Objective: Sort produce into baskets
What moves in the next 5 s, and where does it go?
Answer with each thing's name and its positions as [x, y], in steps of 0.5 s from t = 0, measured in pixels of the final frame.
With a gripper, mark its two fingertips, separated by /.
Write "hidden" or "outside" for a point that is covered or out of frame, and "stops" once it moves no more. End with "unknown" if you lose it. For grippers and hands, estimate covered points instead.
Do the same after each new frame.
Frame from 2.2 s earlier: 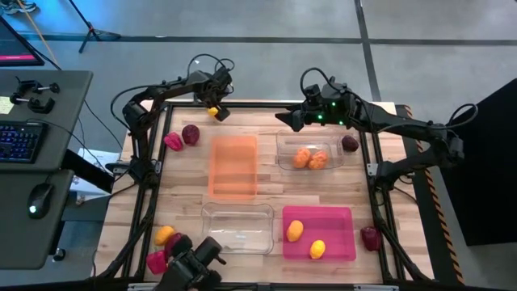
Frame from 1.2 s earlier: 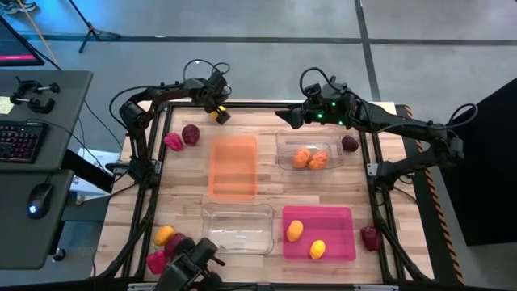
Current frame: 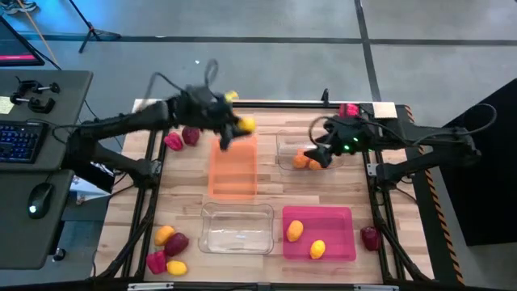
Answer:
yellow lemon: [246, 124] [289, 202] [297, 206] [301, 230] [301, 249] stops
robot's left gripper: [250, 127]/[252, 135] [293, 202]/[294, 211] [300, 204]/[301, 212] [304, 212]/[301, 226] [288, 210]/[282, 222] [239, 209]/[239, 219] [224, 219]/[225, 232] [184, 257]/[179, 279] [183, 260]/[178, 281] [179, 257]/[175, 277] [180, 254]/[176, 274]
robot's right gripper: [305, 153]/[315, 141] [321, 166]/[328, 149] [319, 170]/[328, 154] [315, 170]/[324, 154] [315, 168]/[325, 152] [316, 163]/[327, 147] stops

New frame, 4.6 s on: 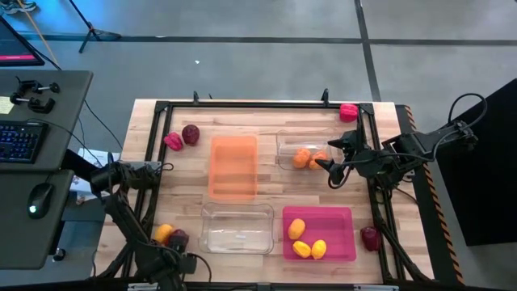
yellow lemon: hidden hidden [172, 270] [214, 254] [266, 233] [314, 214] [317, 217] [334, 230] stops
robot's left gripper: [180, 256]/[175, 276] [180, 255]/[175, 275] [172, 269]/[170, 278] [230, 193]/[231, 204] [305, 196]/[305, 206] [318, 211]/[319, 221] [319, 205]/[319, 222] [296, 205]/[291, 223] [261, 167]/[261, 183] [247, 173]/[245, 187] [240, 130]/[244, 138]
robot's right gripper: [316, 160]/[328, 144] [316, 159]/[328, 143] [316, 159]/[329, 142] [316, 150]/[329, 135] [315, 141]/[329, 127] [314, 144]/[327, 130] [313, 145]/[326, 131] [312, 149]/[324, 135] [304, 142]/[318, 133] [307, 114]/[326, 115] [331, 118]/[349, 123]

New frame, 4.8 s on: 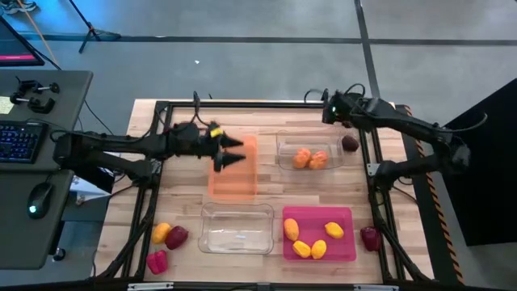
dark purple fruit: [350, 143] [350, 143] [350, 143] [350, 143] [350, 143] [350, 143] [342, 118] [307, 115] [267, 144] [245, 166] [239, 177]
robot's left gripper: [243, 143]/[246, 155] [238, 118]/[242, 125] [229, 112]/[231, 119] [227, 110]/[229, 118] [227, 111]/[229, 118] [227, 111]/[229, 118] [226, 101]/[226, 108] [219, 77]/[220, 85] [231, 97]/[226, 103] [207, 126]/[190, 140] [196, 116]/[186, 131]
robot's right gripper: [332, 116]/[351, 119] [340, 117]/[357, 125] [353, 119]/[367, 132] [352, 130]/[363, 145] [346, 135]/[353, 151] [349, 137]/[356, 151] [359, 118]/[361, 123] [308, 103]/[311, 105] [263, 144]/[265, 143] [238, 157]/[242, 153] [234, 155]/[242, 144]

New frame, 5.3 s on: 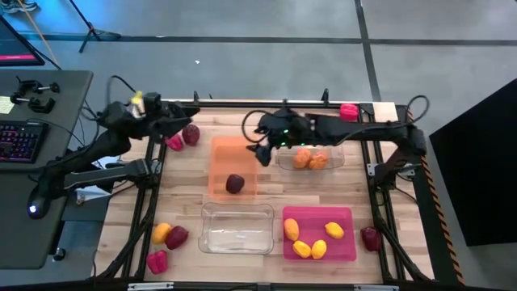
red-purple onion: [191, 134] [191, 134] [191, 134] [191, 134] [191, 134] [192, 135] [203, 138] [216, 151] [227, 171] [227, 171] [225, 166]
robot's left gripper: [202, 110]/[195, 119] [201, 129]/[213, 130] [184, 126]/[200, 128] [181, 125]/[197, 124] [182, 129]/[198, 127] [185, 132]/[200, 132] [199, 108]/[211, 111] [223, 155]/[234, 162] [230, 165]/[240, 175] [235, 158]/[244, 168] [223, 168]/[228, 182]
robot's right gripper: [247, 146]/[254, 132] [272, 142]/[281, 130] [269, 146]/[278, 136] [269, 150]/[277, 139] [269, 149]/[278, 138] stops

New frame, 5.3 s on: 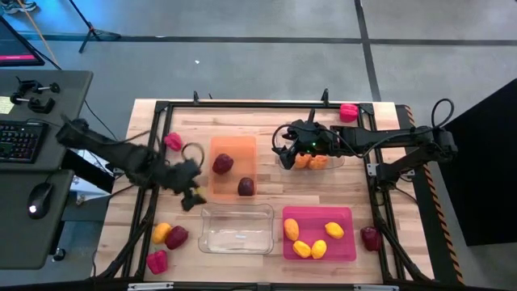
red-purple onion: [176, 238] [176, 238] [176, 238] hidden [179, 209] [206, 167] [220, 175] [226, 186] stops
robot's left gripper: [199, 187]/[206, 201] [176, 220]/[182, 238] [172, 226]/[182, 242] [173, 229]/[182, 244] [180, 202]/[187, 213] [213, 161]/[221, 172] [221, 164]/[229, 177] [220, 159]/[230, 173] [217, 114]/[231, 127] [222, 95]/[235, 98] [214, 68]/[226, 71]
robot's right gripper: [273, 149]/[282, 137] [273, 149]/[282, 137] [273, 149]/[282, 137] [273, 149]/[282, 137] [273, 148]/[282, 136] [273, 146]/[283, 135] [273, 146]/[283, 135] [272, 144]/[283, 135] [300, 91]/[314, 94] [332, 82]/[345, 88] [339, 94]/[351, 102]

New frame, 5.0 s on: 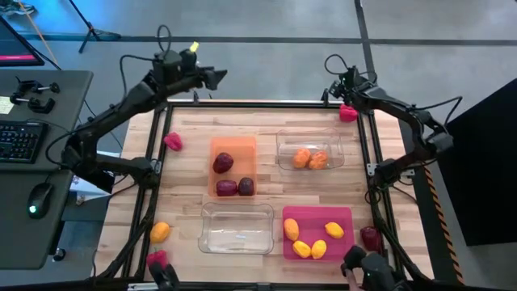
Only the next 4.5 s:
red bell pepper: [348, 112] [348, 112] [345, 114] [342, 128] [341, 128] stops
robot's right gripper: [339, 94]/[351, 102] [339, 98]/[352, 104] [333, 102]/[345, 107] [318, 107]/[331, 112] [340, 113]/[353, 121] [343, 116]/[354, 125] [337, 122]/[348, 131] [334, 125]/[345, 134] [337, 122]/[348, 131] [336, 119]/[349, 132]

